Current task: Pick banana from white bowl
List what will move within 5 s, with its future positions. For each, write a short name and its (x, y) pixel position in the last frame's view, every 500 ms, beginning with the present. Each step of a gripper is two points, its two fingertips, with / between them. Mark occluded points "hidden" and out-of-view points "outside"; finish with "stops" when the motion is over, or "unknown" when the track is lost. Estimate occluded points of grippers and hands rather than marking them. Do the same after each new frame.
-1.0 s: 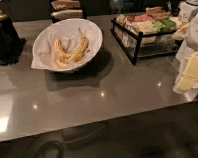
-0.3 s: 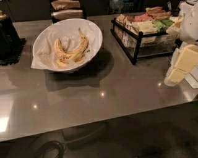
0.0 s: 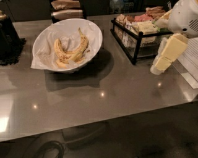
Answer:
robot gripper with yellow fingers: (155, 72)/(156, 24) (132, 55)/(136, 16) (121, 50)/(126, 13) (104, 45)/(110, 13) (80, 39)/(88, 12) (77, 40)/(85, 14) (69, 46)/(78, 25) (63, 51)/(72, 33) (58, 52)/(67, 35) (53, 54)/(62, 37) (52, 55)/(61, 39)

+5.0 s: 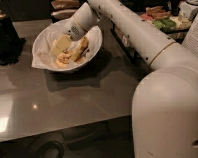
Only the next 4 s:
brown-spotted banana: (71, 50) (71, 51) (71, 51) (70, 51) (70, 52) (70, 51) (71, 49) (72, 47) (71, 42)
robot gripper with yellow fingers: (52, 55)/(61, 39) (56, 58)/(65, 43) (58, 60)/(66, 45) (58, 61)/(65, 48) (59, 62)/(65, 50) (61, 61)/(66, 51) (64, 60)/(69, 50) (67, 57)/(71, 48) (67, 53)/(71, 44)

